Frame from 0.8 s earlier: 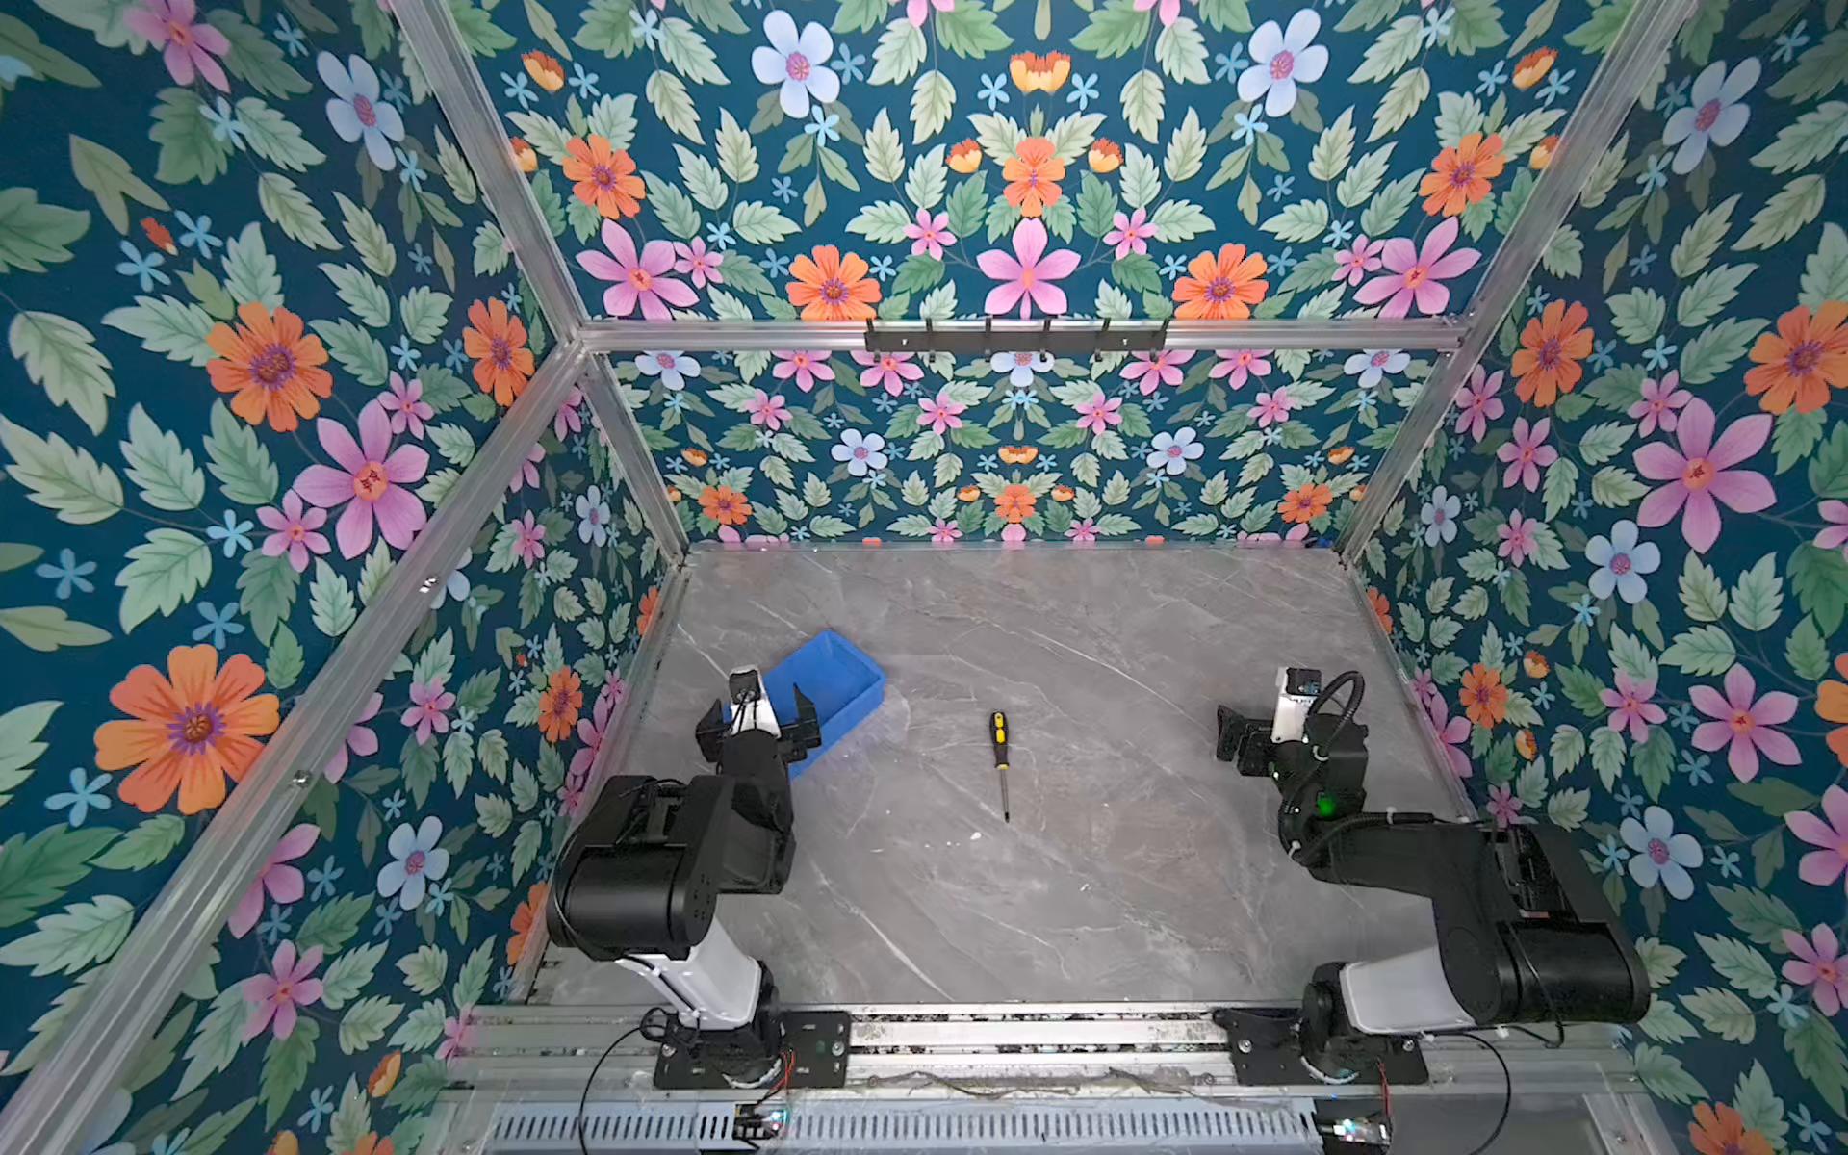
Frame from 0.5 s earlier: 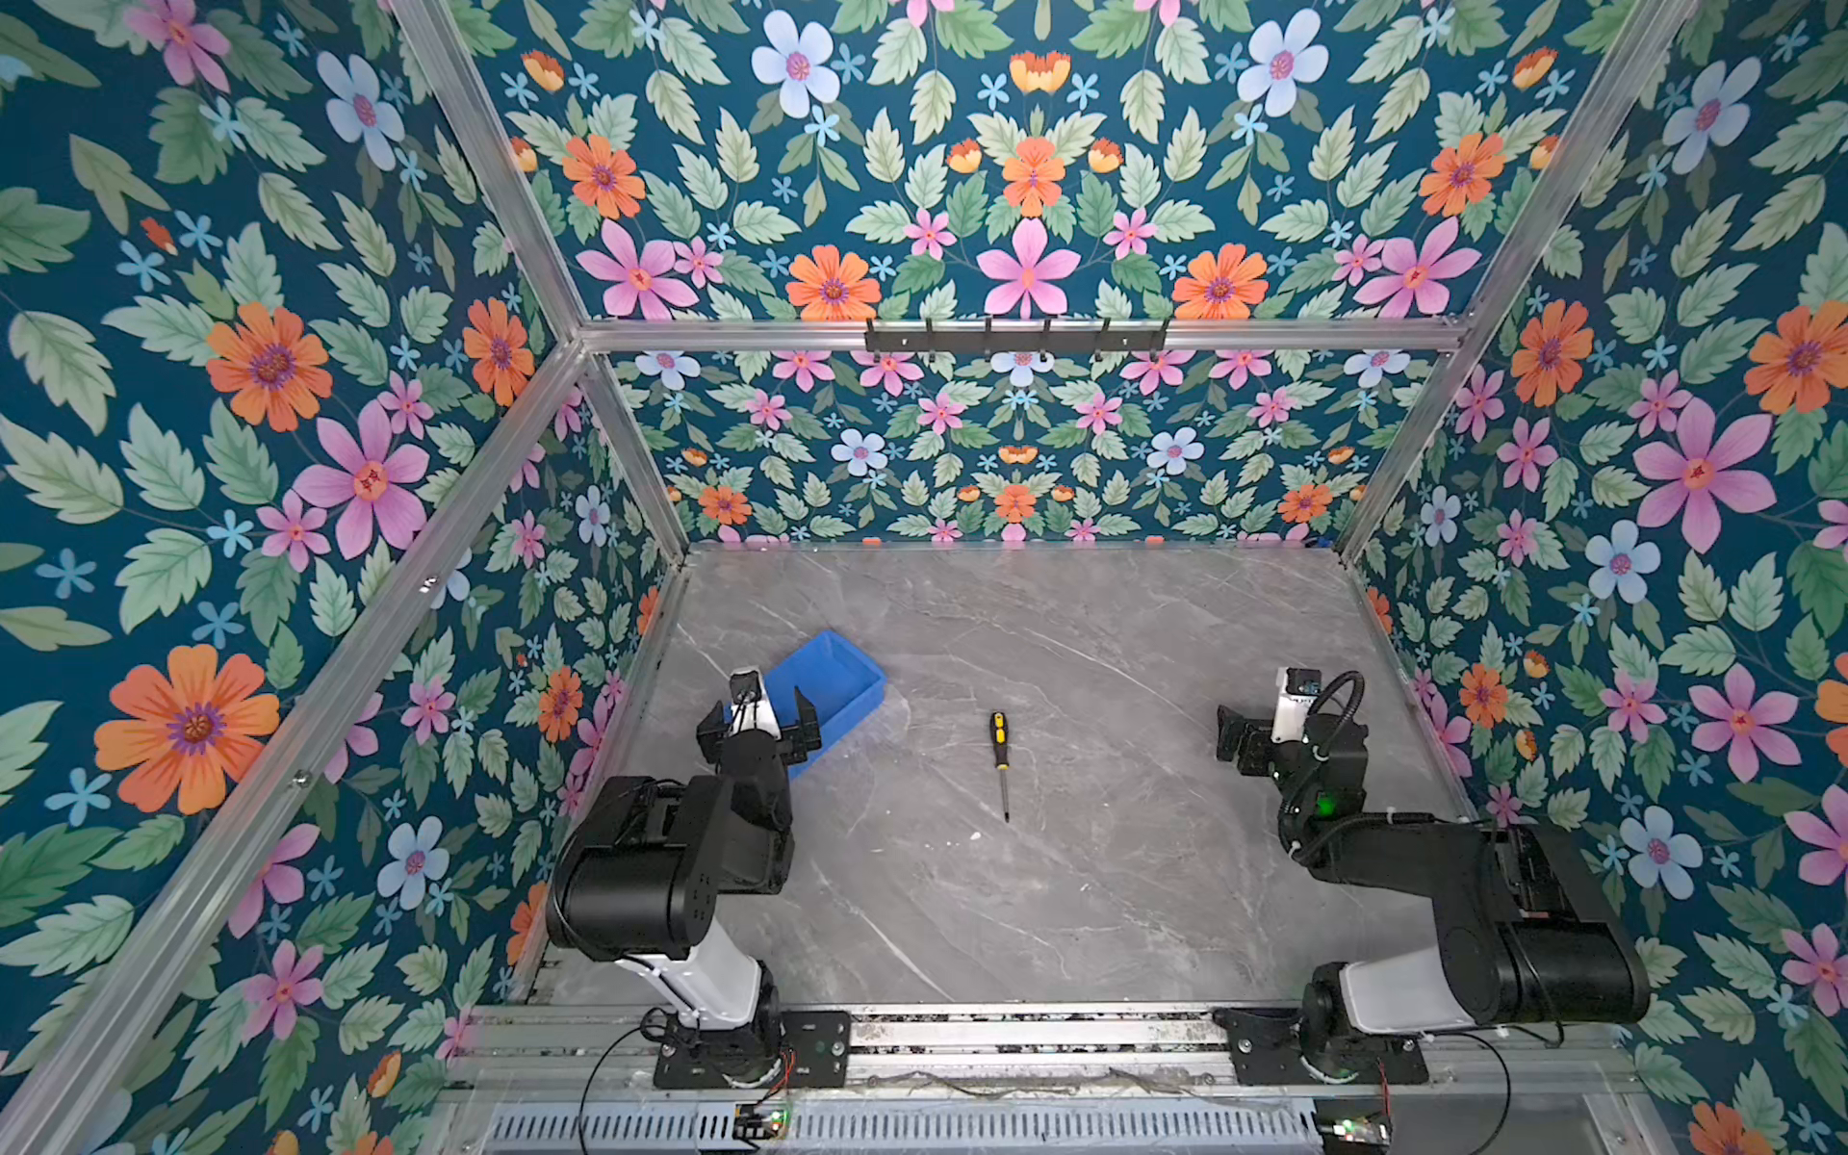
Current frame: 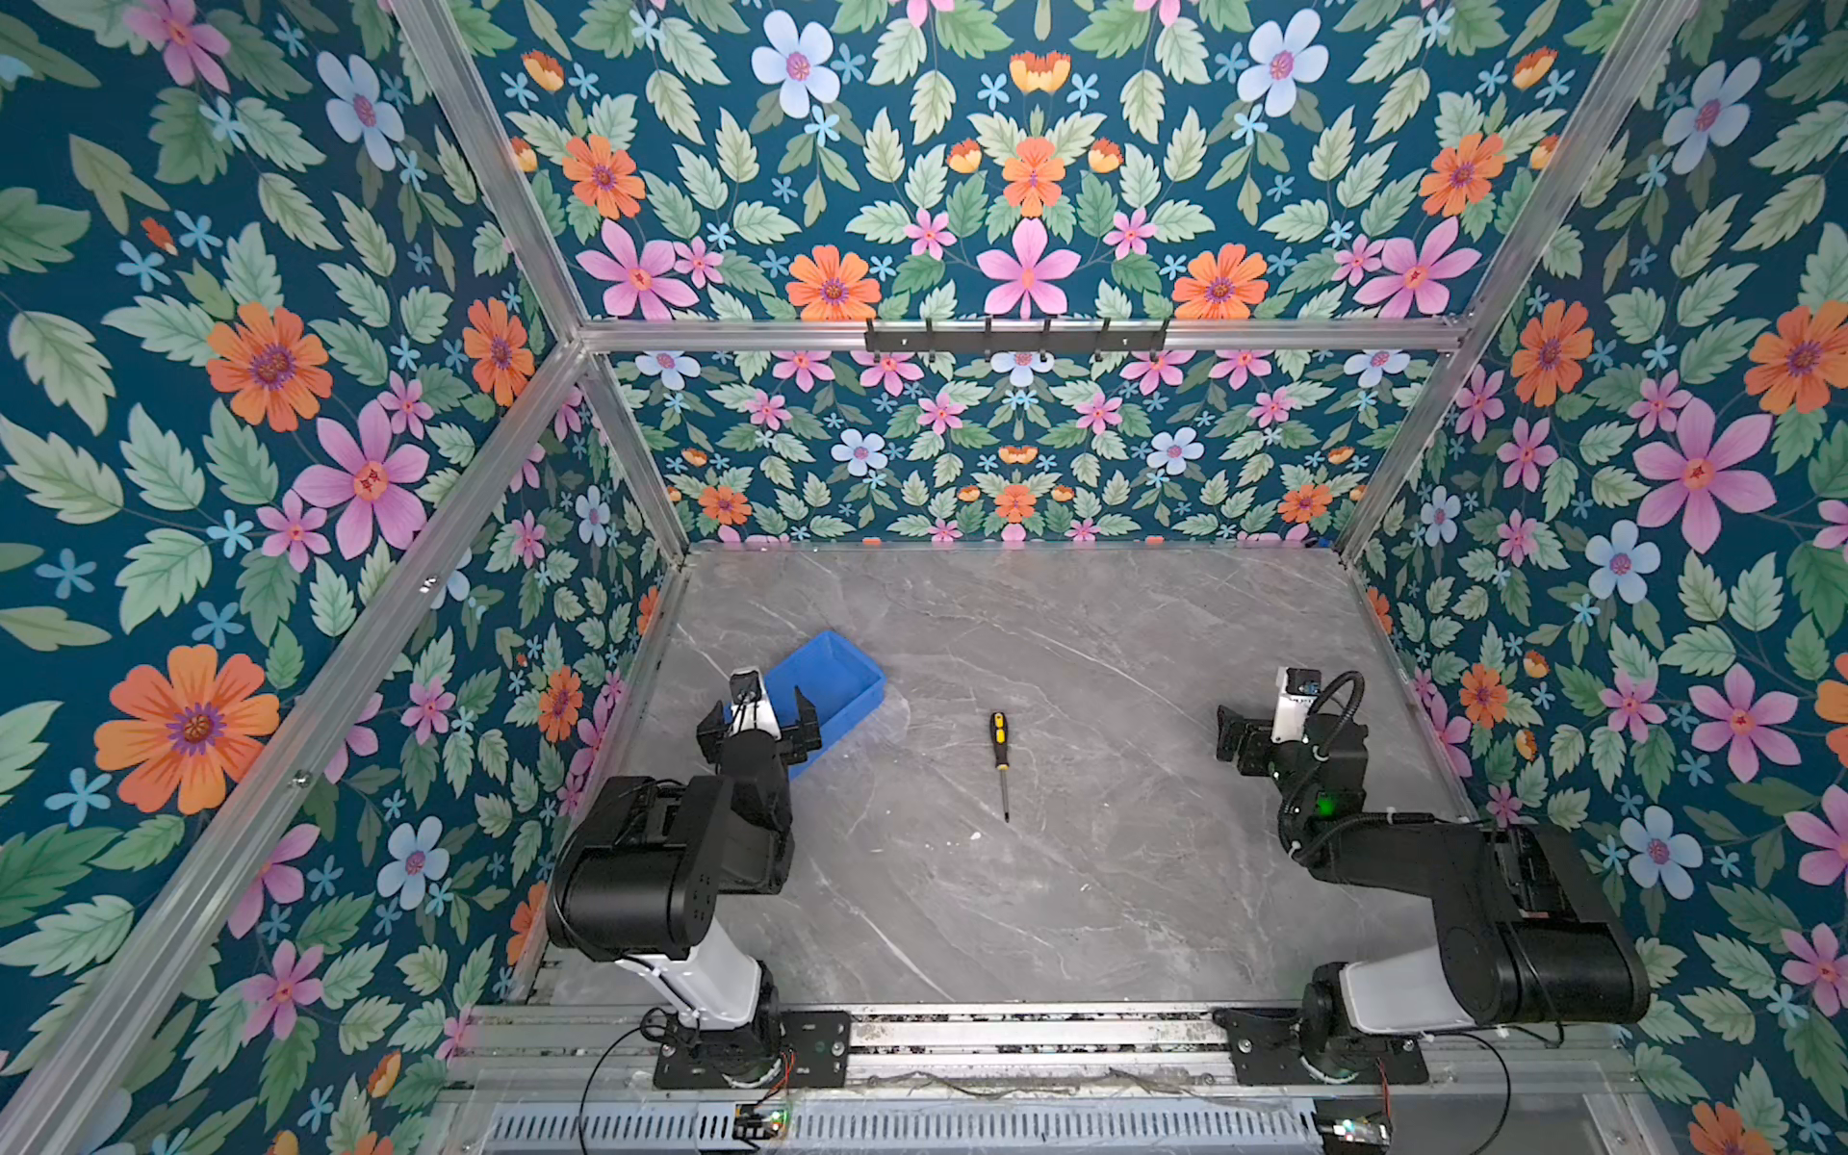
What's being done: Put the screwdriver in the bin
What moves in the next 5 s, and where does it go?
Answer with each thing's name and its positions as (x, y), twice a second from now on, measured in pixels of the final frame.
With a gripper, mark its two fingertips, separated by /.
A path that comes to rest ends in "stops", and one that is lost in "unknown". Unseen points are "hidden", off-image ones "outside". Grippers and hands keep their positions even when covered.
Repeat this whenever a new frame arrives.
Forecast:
black and yellow screwdriver: (1002, 759) (1002, 759) (1002, 759) (1002, 759) (1002, 759) (1002, 759) (1002, 759) (1000, 758) (996, 746) (963, 722) (896, 702)
left gripper: (713, 702)/(797, 687) (708, 684)/(794, 672) (761, 663)/(850, 658) (852, 670)/(942, 669) (932, 705)/(1019, 707) (959, 725)/(1031, 729) (973, 739)/(1029, 745) (983, 741)/(1018, 745) (986, 729)/(1009, 732) (960, 705)/(982, 709) (898, 684)/(918, 692)
right gripper: (1216, 751)/(1221, 707) (1221, 738)/(1221, 692) (1226, 748)/(1217, 699) (1209, 799)/(1183, 748) (1190, 862)/(1138, 810) (1186, 881)/(1125, 831) (1184, 888)/(1121, 841) (1182, 886)/(1119, 840) (1171, 881)/(1106, 836) (1130, 864)/(1065, 820) (1068, 828)/(1007, 784)

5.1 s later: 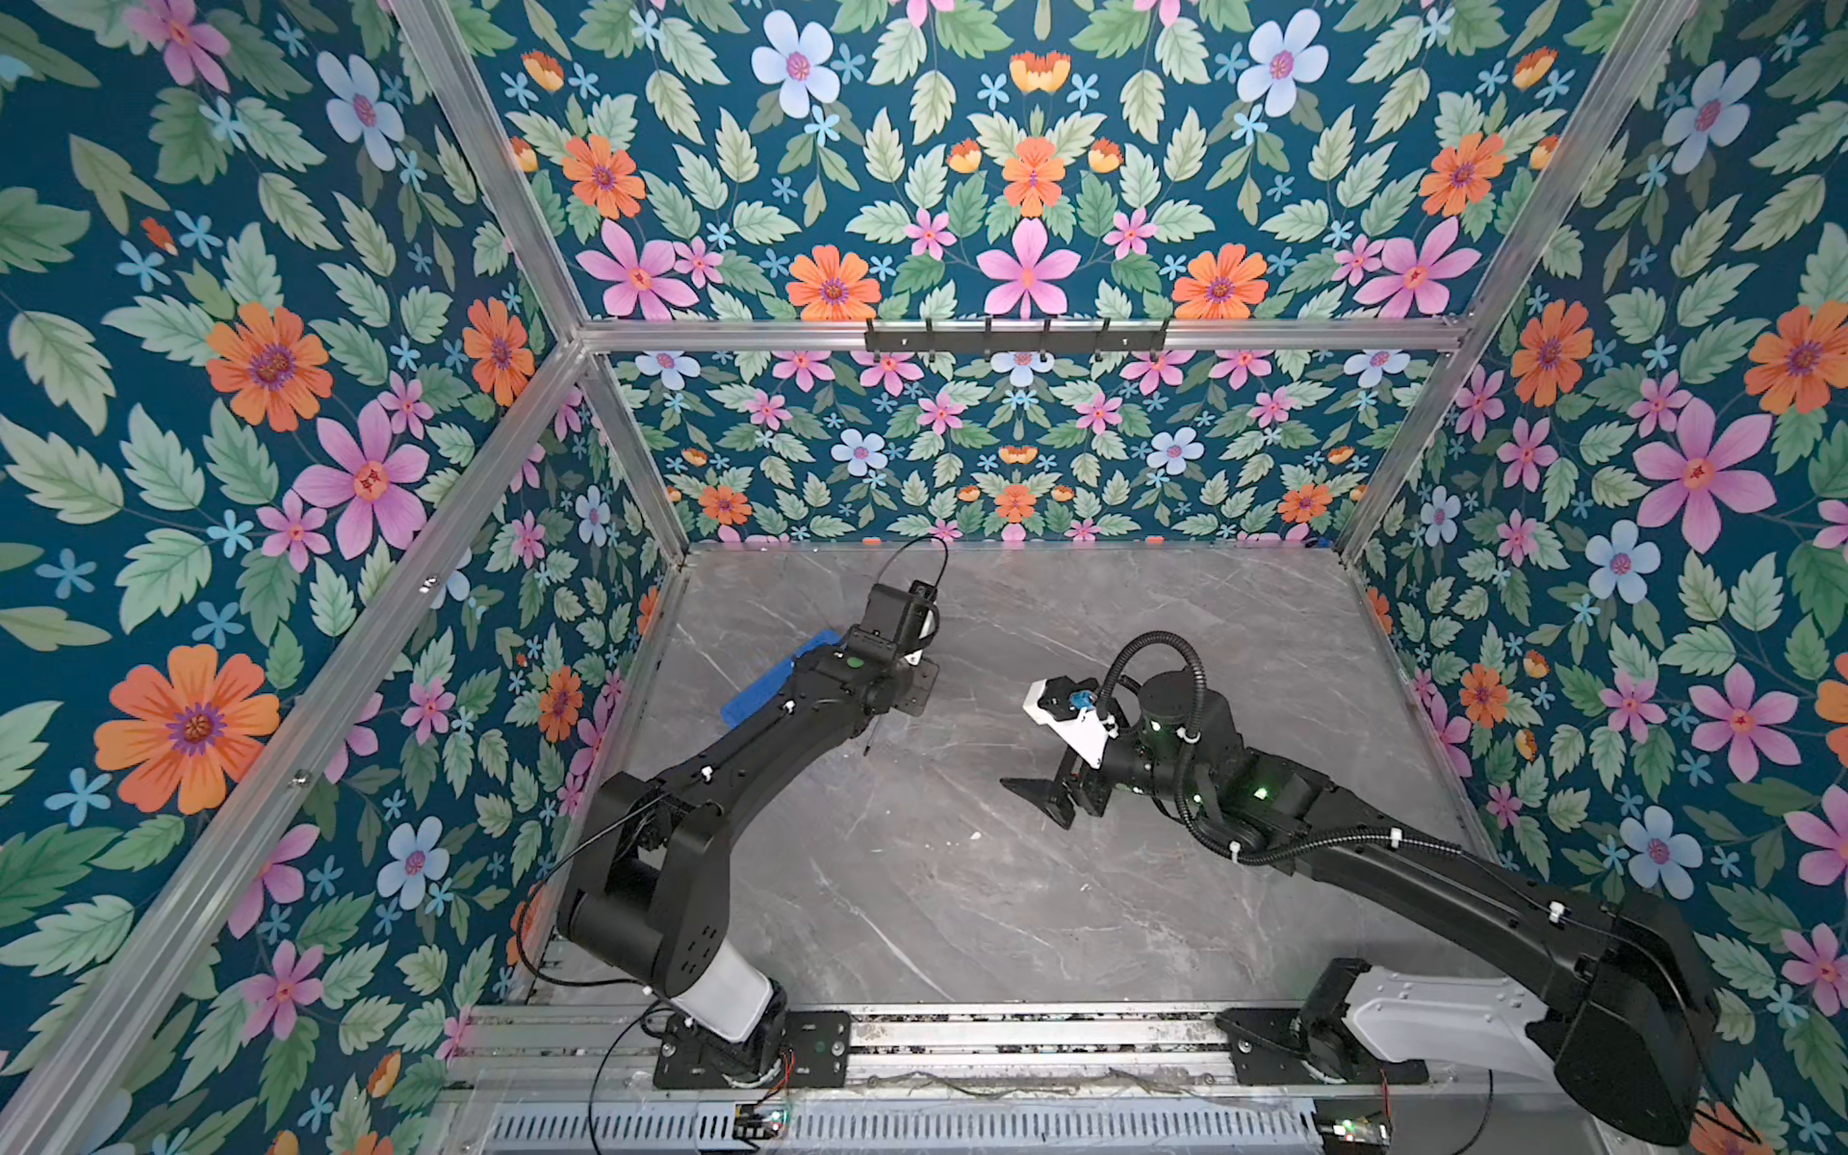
black and yellow screwdriver: (886, 699) hidden hidden hidden hidden hidden hidden (806, 710) stops
left gripper: (889, 681)/(910, 690) (832, 686)/(850, 697) (812, 693)/(829, 704) (806, 700)/(824, 711) (799, 700)/(825, 717) (793, 690)/(828, 713) (768, 693)/(823, 708) (735, 707)/(813, 710) (713, 726)/(802, 721) (718, 714)/(803, 707) (722, 705)/(806, 693)
right gripper: (1060, 823)/(999, 780) (1005, 796)/(949, 750) (983, 781)/(928, 735) (983, 777)/(928, 731) (989, 779)/(934, 731) (1005, 775)/(952, 722) (1067, 764)/(1032, 710) (1153, 753)/(1139, 700) (1216, 758)/(1221, 711) stops

